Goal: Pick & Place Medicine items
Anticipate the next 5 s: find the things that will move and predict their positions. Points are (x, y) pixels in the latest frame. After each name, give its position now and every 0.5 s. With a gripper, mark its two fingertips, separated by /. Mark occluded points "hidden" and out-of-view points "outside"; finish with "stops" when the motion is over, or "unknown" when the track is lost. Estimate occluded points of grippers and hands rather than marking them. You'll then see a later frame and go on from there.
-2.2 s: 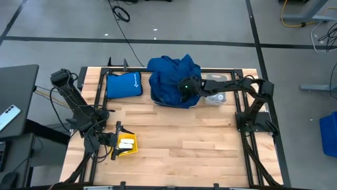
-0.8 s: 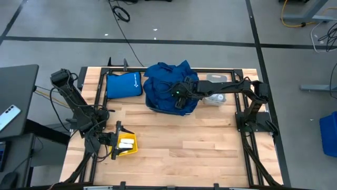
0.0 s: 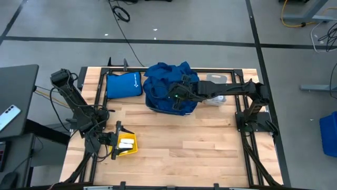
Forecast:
robot's left gripper: (135, 134)/(133, 149) (135, 134)/(133, 149) (135, 134)/(133, 149) (135, 134)/(133, 148) (135, 134)/(133, 148) (135, 134)/(133, 150) (137, 142)/(134, 158) (139, 146)/(135, 163) (129, 155)/(121, 169) (134, 151)/(128, 165) (135, 160)/(122, 169)
robot's right gripper: (173, 93)/(175, 88) (170, 76)/(172, 73) (172, 89)/(172, 89) (170, 86)/(170, 86) (166, 96)/(166, 94) (169, 136)/(169, 133) (174, 161)/(174, 158) (174, 182)/(174, 182) (186, 176)/(185, 175) (194, 170)/(193, 169) (197, 168)/(197, 168)

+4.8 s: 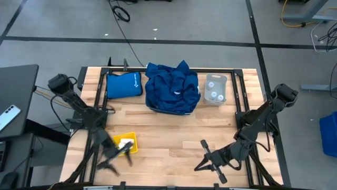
robot's left gripper: (131, 168)/(119, 178) (136, 142)/(126, 152) (133, 143)/(121, 151) (136, 135)/(124, 144) (139, 123)/(130, 134) (138, 115)/(132, 127) (138, 115)/(132, 127) (139, 115)/(133, 126) (136, 117)/(130, 129) (133, 124)/(126, 135) (132, 124)/(126, 136)
robot's right gripper: (194, 170)/(194, 169) (208, 157)/(208, 157) (215, 144)/(214, 143) (217, 149)/(217, 148) (212, 140)/(212, 140) (212, 139)/(212, 139) (212, 138)/(212, 138) (212, 140)/(212, 140) (214, 145)/(214, 144) (215, 146)/(215, 146) (210, 139)/(210, 138)

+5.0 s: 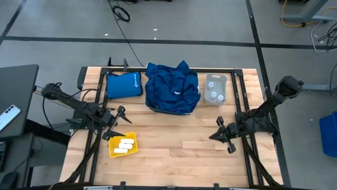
robot's left gripper: (132, 124)/(126, 136) (135, 116)/(130, 128) (135, 113)/(130, 126) (136, 113)/(131, 125) (136, 112)/(131, 124) (136, 114)/(131, 125) (131, 118)/(123, 130) (132, 110)/(128, 122) (133, 107)/(130, 119) stops
robot's right gripper: (210, 139)/(210, 138) (205, 132)/(205, 131) (204, 128)/(203, 127) (206, 132)/(206, 131) (207, 133)/(207, 132) (206, 134)/(206, 133) (212, 138)/(212, 137) (212, 134)/(212, 134) (212, 130)/(212, 130) stops

